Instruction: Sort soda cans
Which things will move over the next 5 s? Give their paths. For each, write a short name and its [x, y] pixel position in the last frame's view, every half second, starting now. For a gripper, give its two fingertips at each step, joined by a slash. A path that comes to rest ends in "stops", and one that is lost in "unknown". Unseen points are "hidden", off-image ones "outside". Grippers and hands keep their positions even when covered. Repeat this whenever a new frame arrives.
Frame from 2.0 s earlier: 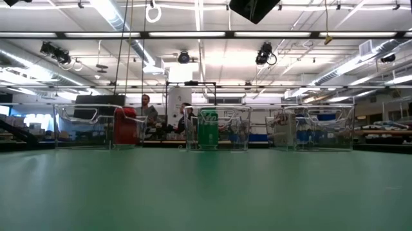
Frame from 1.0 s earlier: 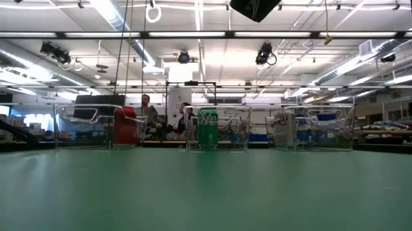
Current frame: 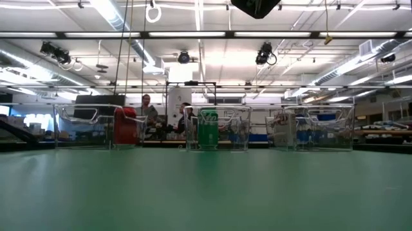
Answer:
robot's right gripper: [264, 14]/[262, 16] [263, 15]/[262, 16] [260, 14]/[259, 15] [238, 7]/[237, 8] [177, 46]/[177, 47] [140, 17]/[140, 18] [9, 17]/[19, 29] outside outside outside outside

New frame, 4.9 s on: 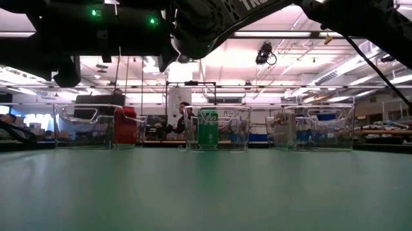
silver Diet Coke can: hidden hidden hidden hidden hidden hidden hidden hidden [6, 95] [68, 65] [146, 28]
robot's right gripper: outside outside outside outside outside outside outside outside outside [36, 21]/[58, 40] outside/[131, 12]

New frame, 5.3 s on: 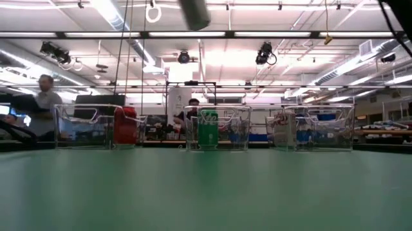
silver Diet Coke can: [192, 5] [232, 29] [272, 53] [293, 87] [299, 114] [292, 126] [288, 127] stops
robot's right gripper: outside outside [268, 24]/[278, 30] [276, 66]/[291, 72] [292, 96]/[308, 101] [279, 109]/[294, 113] [274, 110]/[289, 113] [274, 103]/[290, 106] [273, 76]/[287, 81] [248, 47]/[253, 55] [323, 18]/[321, 22]

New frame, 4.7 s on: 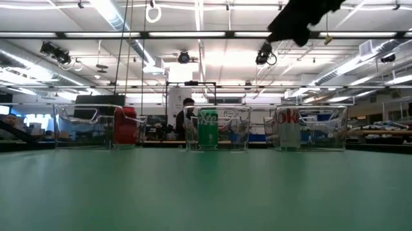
robot's left gripper: outside outside outside outside [325, 1]/[325, 1] [324, 2]/[324, 2] [321, 7]/[321, 7] [321, 8]/[321, 8] [289, 27]/[289, 27] [231, 15]/[231, 15] outside
robot's right gripper: [265, 33]/[264, 43] [376, 16]/[375, 16] outside outside outside outside outside outside outside outside [301, 42]/[296, 53]

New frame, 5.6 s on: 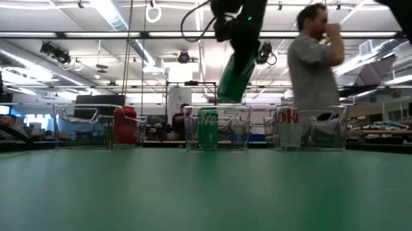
green Sprite can: [236, 78] [233, 117] [234, 126] [230, 126] [229, 126] [226, 126] [224, 125] [222, 122] [222, 126] stops
robot's left gripper: outside [179, 7]/[179, 7] [176, 29]/[176, 29] [172, 37]/[172, 37] [170, 40]/[170, 40] [169, 39]/[169, 39] [169, 39]/[169, 39] [174, 28]/[174, 27] [156, 11]/[155, 10] [104, 9]/[103, 9] outside
robot's right gripper: [237, 74]/[239, 78] [232, 113]/[235, 113] [234, 125]/[236, 124] [229, 125]/[230, 124] [228, 126]/[230, 124] [222, 125]/[224, 124] [221, 126]/[222, 123] [220, 115]/[220, 111] [210, 84]/[211, 83] [213, 36]/[212, 42] [183, 44]/[183, 44]

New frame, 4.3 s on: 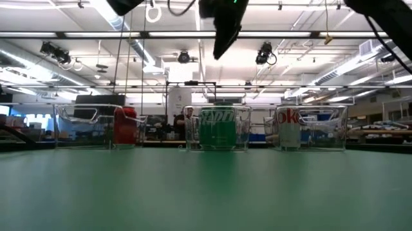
robot's left gripper: [134, 4]/[134, 4] [29, 9]/[29, 8] outside outside outside outside outside outside outside outside outside
robot's right gripper: [213, 58]/[215, 61] [195, 31]/[194, 32] [171, 56]/[170, 57] [173, 46]/[172, 47] [176, 39]/[175, 40] stops

